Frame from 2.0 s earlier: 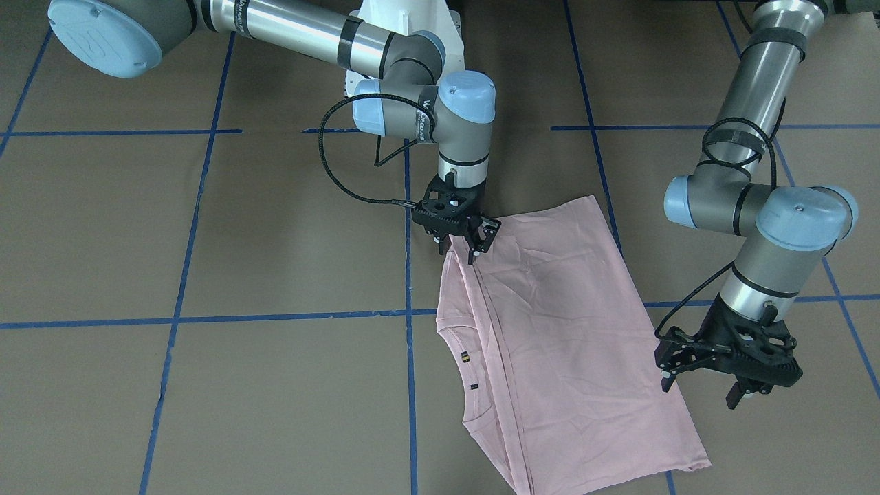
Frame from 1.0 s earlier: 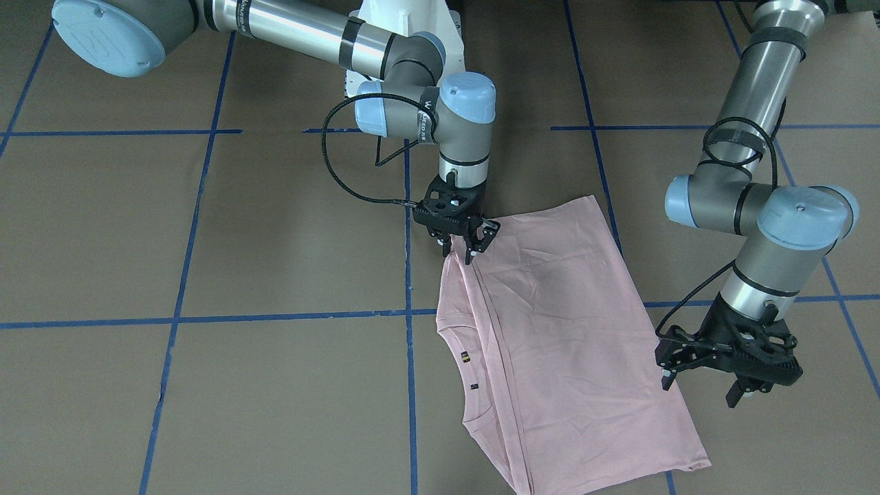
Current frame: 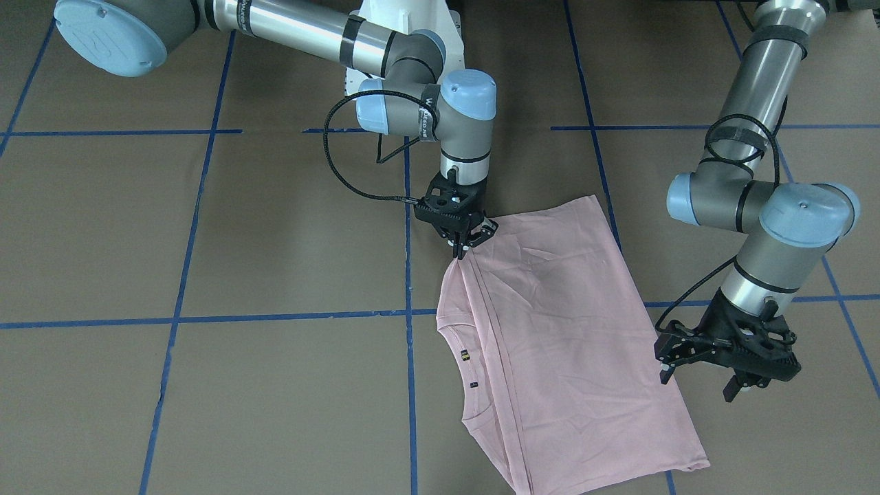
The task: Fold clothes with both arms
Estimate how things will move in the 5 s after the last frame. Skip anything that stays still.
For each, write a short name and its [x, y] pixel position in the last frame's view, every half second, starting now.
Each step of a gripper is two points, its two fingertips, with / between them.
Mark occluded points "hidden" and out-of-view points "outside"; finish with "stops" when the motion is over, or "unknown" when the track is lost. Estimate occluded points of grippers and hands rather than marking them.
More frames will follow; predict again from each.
pink shirt: [564, 349] [513, 310] [463, 272] [448, 258] [443, 252] [439, 246] stops
robot's left gripper: [724, 398]/[665, 381] [718, 395]/[660, 377] [715, 393]/[657, 374] [670, 330]/[620, 315] [586, 216]/[546, 205] [537, 159]/[504, 156] [519, 143]/[496, 141] [509, 133]/[489, 132] [499, 125]/[482, 124] stops
robot's right gripper: [461, 257]/[460, 257] [432, 238]/[430, 238] [372, 183]/[370, 182] [359, 154]/[357, 154] stops

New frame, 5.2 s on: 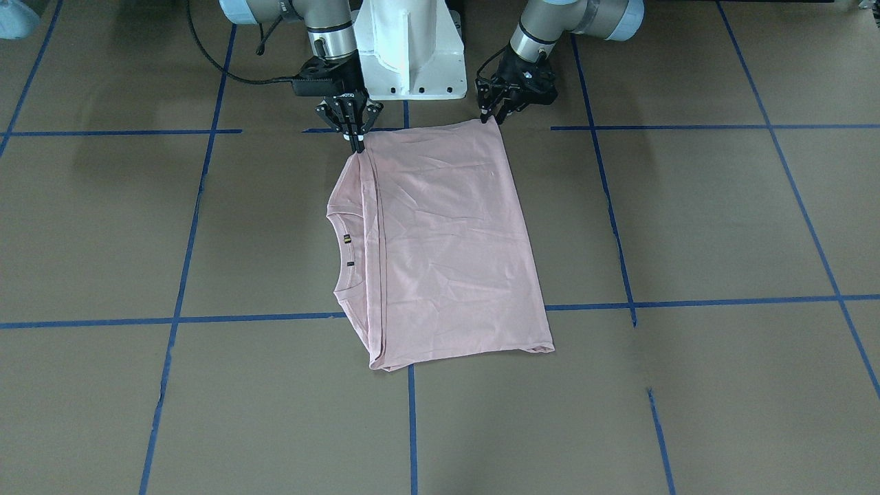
pink shirt: [439, 246] [439, 246] [439, 235] [441, 207] [441, 206] [440, 204] [444, 207] [449, 212] stops
robot's left gripper: [496, 124]/[481, 123] [491, 124]/[487, 124] [486, 115]/[486, 115] [485, 38]/[485, 38] [486, 42]/[485, 42] [509, 118]/[508, 117] [558, 193]/[556, 193] [612, 257]/[576, 253] [619, 252]/[567, 244] [653, 249]/[598, 237] [860, 251]/[789, 231]
robot's right gripper: [361, 153]/[359, 153] [361, 153]/[359, 152] [360, 152]/[358, 152] [350, 113]/[348, 113] [350, 87]/[348, 87] [378, 159]/[376, 159] [405, 262]/[401, 261] [432, 320]/[386, 313] [431, 321]/[375, 315] [347, 300]/[285, 300] [110, 290]/[33, 305]

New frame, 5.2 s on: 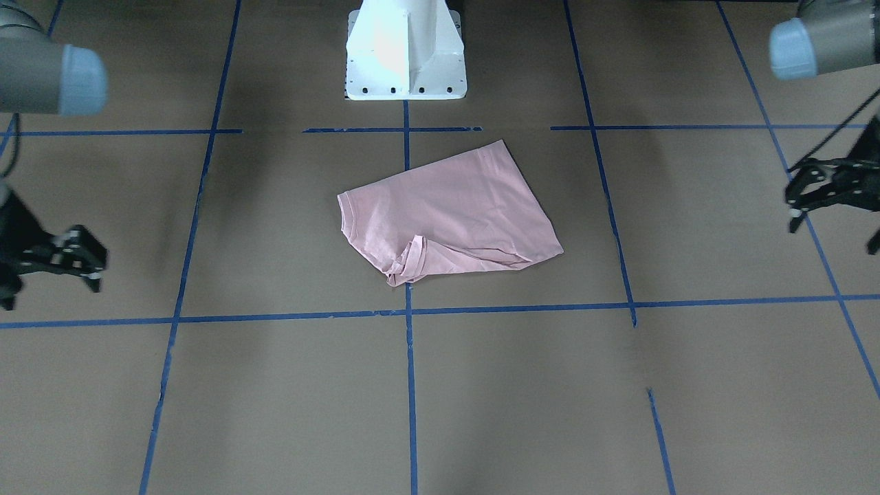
robot's left gripper: outside/[869, 227] outside outside outside outside outside stops
robot's right gripper: [13, 285]/outside outside outside outside outside stops

